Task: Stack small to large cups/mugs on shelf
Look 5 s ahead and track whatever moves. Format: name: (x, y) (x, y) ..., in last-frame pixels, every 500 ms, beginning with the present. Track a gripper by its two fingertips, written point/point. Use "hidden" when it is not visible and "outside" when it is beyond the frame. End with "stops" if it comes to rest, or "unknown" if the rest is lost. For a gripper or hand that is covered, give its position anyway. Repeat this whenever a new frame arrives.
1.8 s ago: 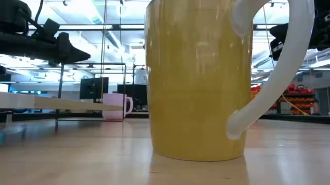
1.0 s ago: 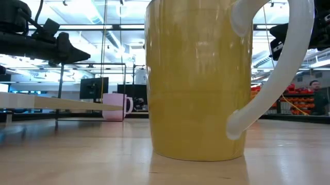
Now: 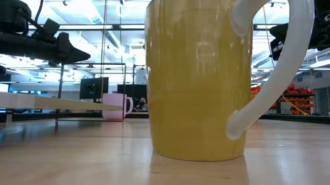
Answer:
right gripper: (270, 30)/(271, 33) (270, 30)/(271, 33) (270, 30)/(271, 33) (270, 30)/(271, 33) (270, 30)/(271, 33) (270, 30)/(271, 33) (270, 30)/(271, 33) (270, 29)/(271, 33) (270, 26)/(271, 29) (271, 7)/(273, 10) outside

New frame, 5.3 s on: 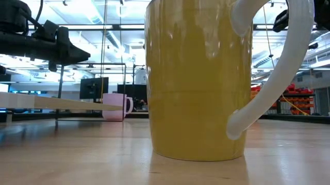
left gripper: (90, 55)/(89, 58) (90, 55)/(89, 58) (90, 55)/(89, 58) (90, 55)/(89, 58) (90, 55)/(89, 58) (90, 55)/(89, 58) (90, 55)/(89, 58) (90, 55)/(89, 58) (90, 54)/(88, 57) (86, 36)/(85, 40) (86, 7)/(85, 11)
right gripper: outside outside outside (255, 2)/(257, 5) (251, 8)/(253, 11) outside outside outside outside outside outside

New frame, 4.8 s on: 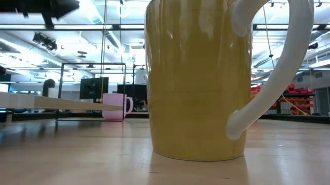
left gripper: (79, 2)/(78, 7) (102, 17)/(98, 20) (103, 45)/(101, 46) (104, 72)/(104, 73) (105, 94)/(107, 93) (106, 90)/(110, 89) (106, 89)/(111, 88) (106, 90)/(112, 90) (105, 92)/(112, 92) (105, 97)/(113, 97) (104, 103)/(113, 102)

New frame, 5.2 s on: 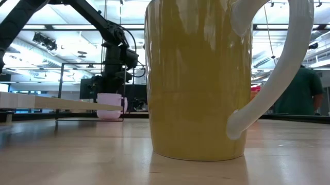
pink mug: (111, 106) (111, 106) (111, 106) (111, 106) (111, 106) (113, 106) (123, 99) (150, 65) (150, 70) (155, 72) (152, 85)
left gripper: (104, 105)/(112, 104) (100, 97)/(106, 97) (98, 97)/(105, 97) (95, 107)/(103, 106) (96, 107)/(105, 106) (102, 101)/(105, 100) (112, 88)/(115, 87) (136, 55)/(139, 54) (137, 58)/(140, 57) (141, 60)/(144, 59) (139, 71)/(142, 71)

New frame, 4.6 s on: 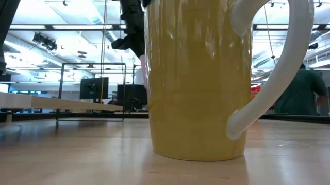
pink mug: (156, 72) (150, 88) (145, 100) (144, 104) stops
left gripper: (142, 60)/(145, 59) (138, 74)/(141, 74) (134, 86)/(137, 85) (131, 90)/(135, 90) (129, 89)/(135, 89) (129, 71)/(134, 71) (118, 46)/(123, 45) (107, 35)/(111, 35) (97, 39)/(100, 40) (95, 45)/(98, 46) (95, 51)/(98, 51)
right gripper: outside outside (270, 24)/(274, 26) (271, 24)/(275, 25) (271, 24)/(275, 25) (268, 25)/(272, 26) (250, 30)/(254, 31) (238, 45)/(242, 46) (235, 67)/(241, 68) (238, 76)/(244, 77) (242, 82)/(249, 83)

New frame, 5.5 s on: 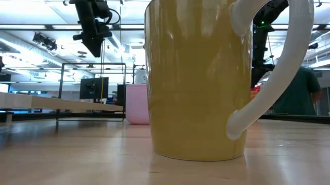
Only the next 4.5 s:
orange faceted mug: (249, 106) (249, 106) (249, 106) (244, 82) (240, 57) (236, 38) hidden (156, 63) (148, 73) (146, 88)
right gripper: (246, 88)/(253, 88) (249, 93)/(254, 93) (251, 98)/(255, 99) (246, 72)/(250, 72) (242, 46)/(245, 46) (229, 23)/(233, 23) (189, 19)/(193, 20) (162, 38)/(166, 39) (153, 48)/(157, 49) (149, 63)/(153, 64)

